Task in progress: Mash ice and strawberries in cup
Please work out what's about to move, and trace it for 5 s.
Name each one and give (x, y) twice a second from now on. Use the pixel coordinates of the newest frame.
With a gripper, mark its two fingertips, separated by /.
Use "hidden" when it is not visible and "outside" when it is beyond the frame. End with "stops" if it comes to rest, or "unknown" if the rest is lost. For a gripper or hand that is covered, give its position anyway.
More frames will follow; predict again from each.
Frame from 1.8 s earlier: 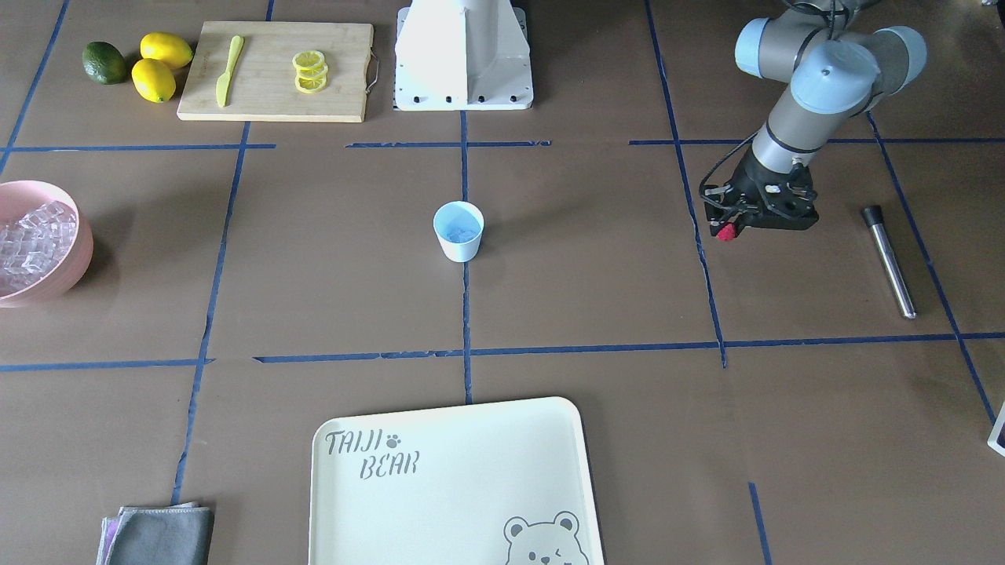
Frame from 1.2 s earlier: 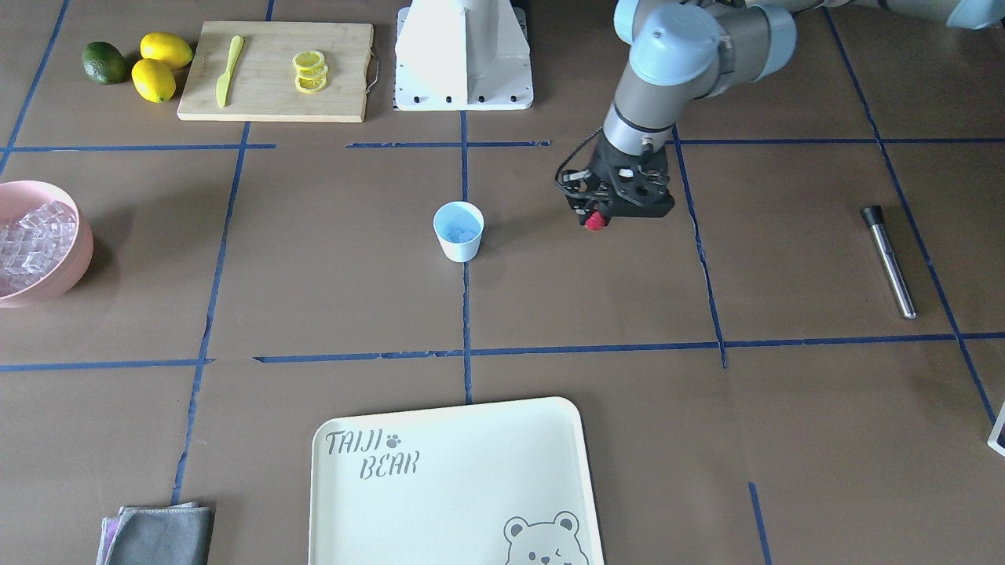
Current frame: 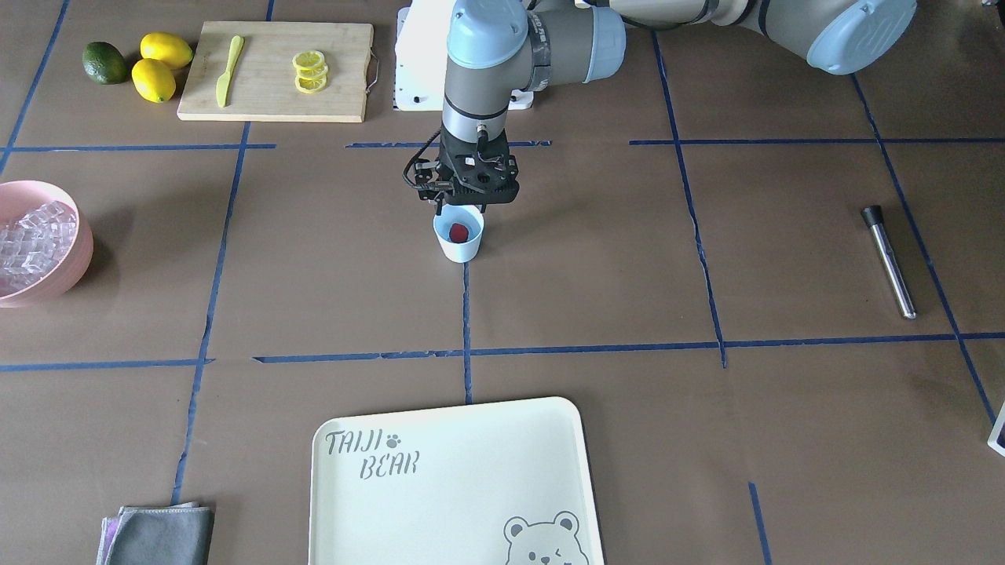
robot's left gripper: (475, 213)/(439, 215) (511, 212)/(455, 216) (646, 234)/(587, 231) (818, 255)/(753, 246) (979, 235)/(916, 222) outside/(947, 228) (966, 266)/(915, 261) (934, 273)/(883, 270) (927, 290)/(876, 287) (918, 295)/(877, 292) (902, 296)/(887, 295)

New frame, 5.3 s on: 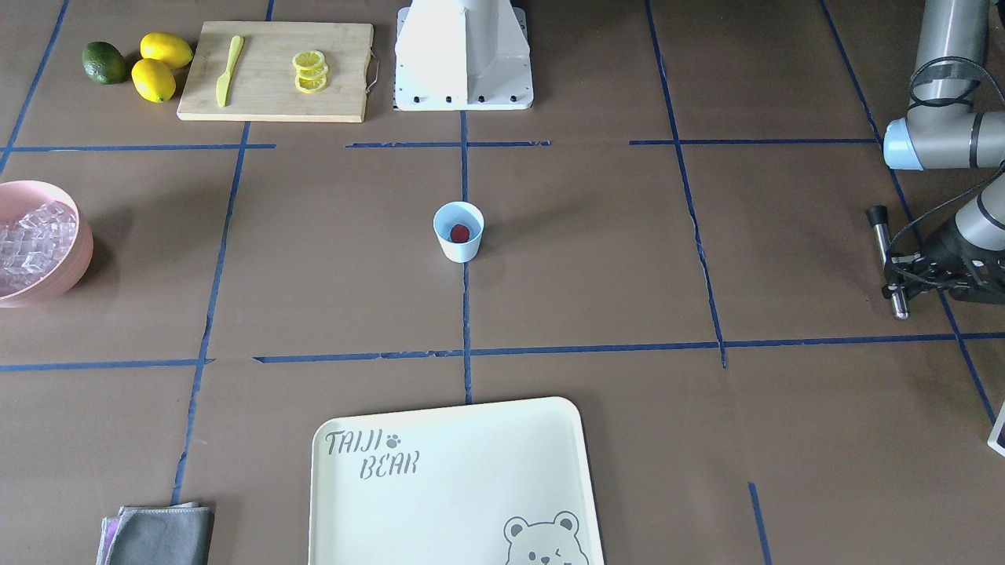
steel muddler with black tip: (889, 262) (851, 269) (804, 279) (720, 259) (603, 209) (487, 160) (471, 174) (455, 188) (447, 198) (446, 206) (452, 212)
robot's left gripper: (900, 297)/(884, 295) (877, 312)/(860, 307) (830, 326)/(812, 315) (710, 295)/(694, 279) (583, 239)/(572, 220) (469, 164)/(461, 144) (417, 153)/(409, 132) (423, 179)/(415, 160) (439, 200)/(430, 181) stops

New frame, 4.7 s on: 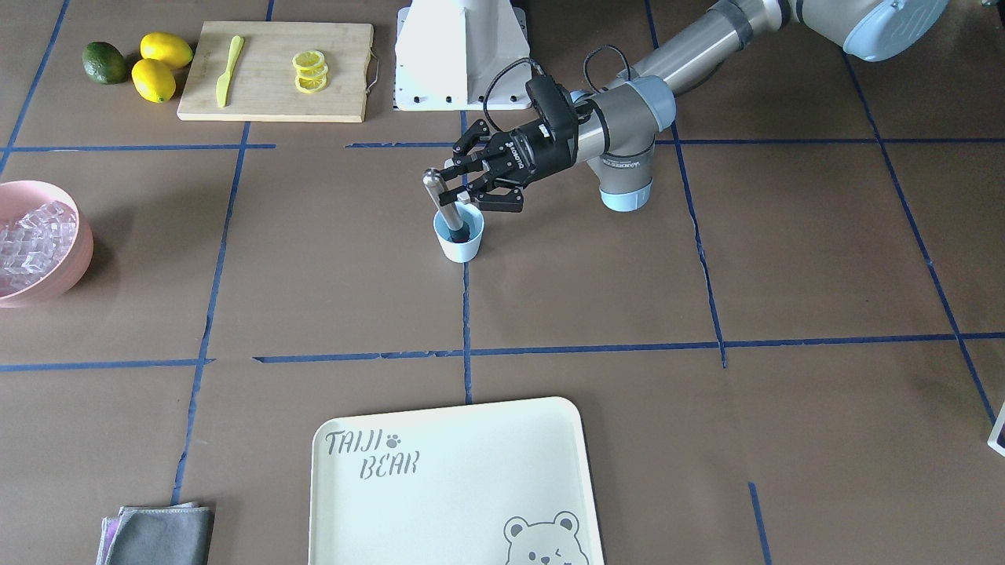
steel muddler with black tip: (446, 209) (457, 214) (470, 222) (527, 257) (642, 259) (760, 258) (852, 232) (935, 208) (925, 222) (912, 234) (890, 236)
robot's left gripper: (433, 204)/(425, 187) (436, 203)/(428, 185) (453, 226)/(441, 207) (515, 278)/(500, 262) (612, 297)/(595, 284) (732, 298)/(715, 286) (882, 284)/(860, 275) (950, 251)/(928, 250) (958, 249)/(939, 251) (928, 268)/(911, 269) (902, 269)/(886, 270)

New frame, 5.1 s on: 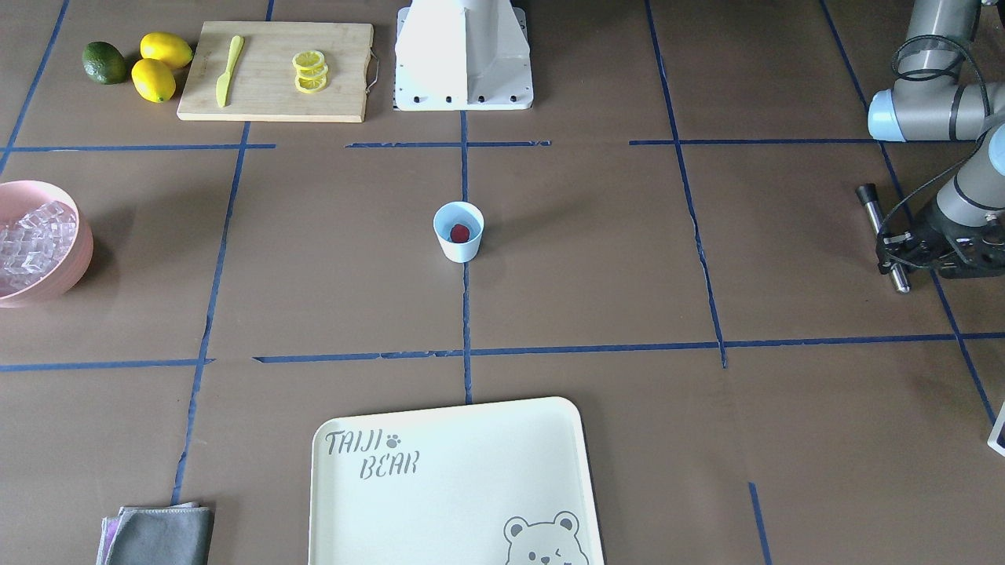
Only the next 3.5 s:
robot's left gripper: (902, 269)/(883, 270) (919, 265)/(866, 265) outside/(947, 236) outside outside outside stops

